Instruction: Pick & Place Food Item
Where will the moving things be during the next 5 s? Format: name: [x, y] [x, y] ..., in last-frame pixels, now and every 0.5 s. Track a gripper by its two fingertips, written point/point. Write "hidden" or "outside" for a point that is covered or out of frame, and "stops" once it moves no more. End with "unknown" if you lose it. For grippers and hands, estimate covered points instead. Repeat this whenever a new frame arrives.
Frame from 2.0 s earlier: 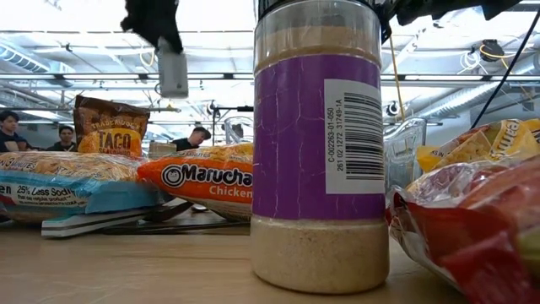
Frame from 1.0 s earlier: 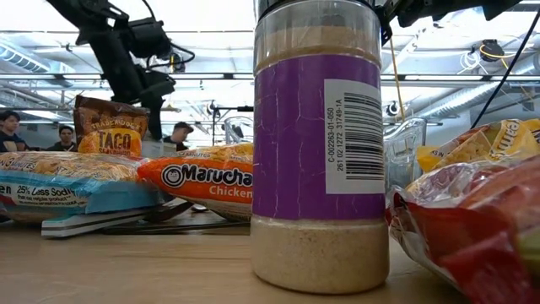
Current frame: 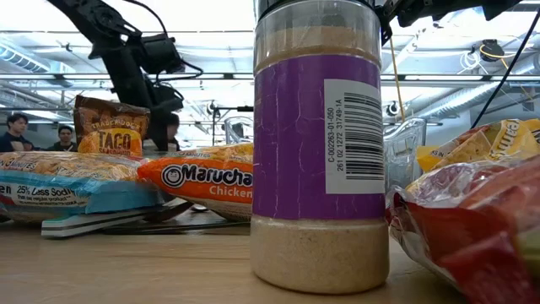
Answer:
spice jar with purple label: [319, 137] [319, 137] [319, 137] [319, 137] [319, 137] [319, 137] [319, 137] [319, 137] [320, 118] [324, 72] [326, 34]
robot's left gripper: [155, 154]/[168, 152] [152, 155]/[170, 152] [154, 148]/[176, 142] [153, 93]/[172, 79] [165, 51]/[174, 25] [170, 3]/outside [177, 14]/outside [179, 16]/outside stops
robot's right gripper: outside/[331, 27] outside/[331, 28] outside/[331, 28] outside/[331, 29] outside/[332, 33] outside/[347, 11] outside/[350, 50] outside/[321, 69] [385, 55]/[272, 116] [342, 72]/[280, 110] outside

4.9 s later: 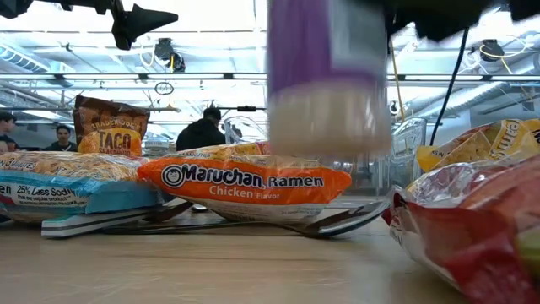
spice jar with purple label: [327, 35] [319, 30] [310, 24] [305, 17] [306, 10] [307, 3] [308, 0] [312, 2] [314, 8] [310, 14] [295, 9]
robot's left gripper: [179, 15]/outside [196, 29]/outside [250, 32]/outside [302, 38]/[316, 9] [308, 23]/[314, 8] outside [315, 2]/outside [306, 37]/outside outside outside [307, 7]/outside
robot's right gripper: outside/[301, 9] outside [308, 7]/[307, 20] outside/[303, 1] outside outside outside outside [307, 6]/[305, 17] [308, 11]/[305, 22] [308, 14]/[306, 24]

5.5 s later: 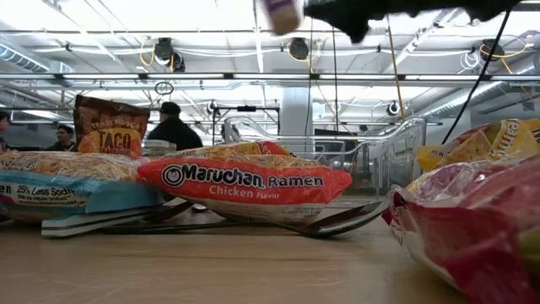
spice jar with purple label: [279, 3] [220, 21] [202, 105] [199, 127] [196, 150] hidden hidden hidden hidden hidden hidden
robot's left gripper: outside [215, 17]/[221, 11] [196, 100]/[206, 96] [185, 141]/[196, 139] [187, 140]/[199, 138] [187, 151]/[200, 149] [178, 150]/[202, 150] [184, 140]/[208, 138] [188, 86]/[208, 72] [175, 1]/outside outside
robot's right gripper: [317, 1]/[311, 25] outside/[320, 22] stops

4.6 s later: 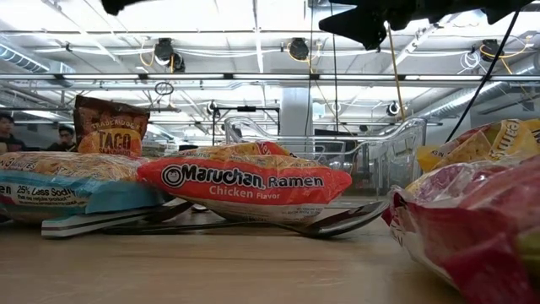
brown taco seasoning packet: [111, 144] [111, 144] [111, 144] [111, 144] [111, 144] [117, 145] [186, 74] [179, 105] [172, 135] [168, 155] [173, 159]
robot's left gripper: outside [156, 6]/outside [142, 53]/[139, 10] [110, 134]/[116, 120] [119, 134]/[122, 128] [133, 122]/[133, 122] [190, 59]/[190, 59] [178, 95]/[179, 95] [176, 127]/[176, 127] [171, 143]/[172, 143] [171, 143]/[177, 141]

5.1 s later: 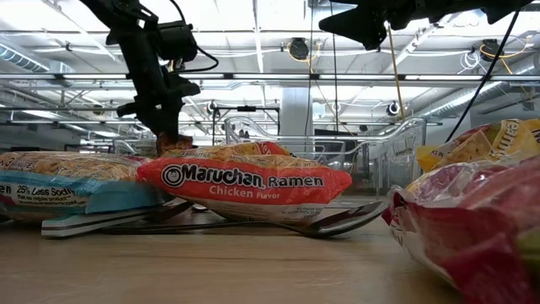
small glass spice jar with brown label: hidden hidden hidden hidden hidden hidden hidden hidden [205, 3] [229, 11] [259, 20]
robot's left gripper: [169, 143]/[178, 141] [179, 108]/[190, 102] [184, 30]/[189, 14] outside outside [75, 45]/outside [37, 118]/outside outside [169, 9]/outside [262, 25]/[267, 6] [276, 25]/[280, 7]
robot's right gripper: outside/[320, 25] outside/[320, 25] outside/[320, 26] outside/[321, 6] outside/[321, 4] outside/[322, 4] outside outside outside outside/[314, 8] [281, 23]/[273, 47]

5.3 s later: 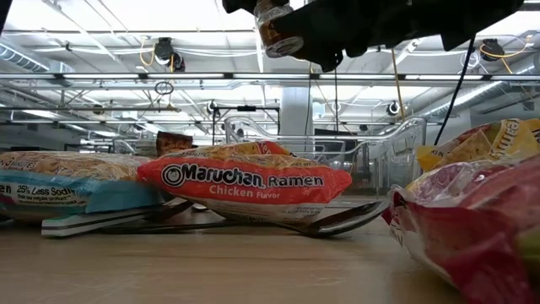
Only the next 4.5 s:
small glass spice jar with brown label: [278, 26] [286, 26] [280, 18] [278, 17] [278, 17] [271, 11] [247, 25] [227, 85] [225, 139] [226, 150]
robot's left gripper: [278, 24]/[282, 6] [267, 1]/outside outside [273, 5]/outside [270, 23]/outside [276, 19]/[282, 1] [239, 1]/outside [224, 99]/[230, 96] [222, 134]/[227, 130] [232, 136]/[233, 135]
robot's right gripper: [278, 28]/[273, 44] [284, 25]/[279, 40] [279, 21]/[277, 34] [275, 23]/[275, 35] [276, 23]/[275, 34] [276, 23]/[275, 34] [288, 21]/[288, 46] outside/[316, 19] stops

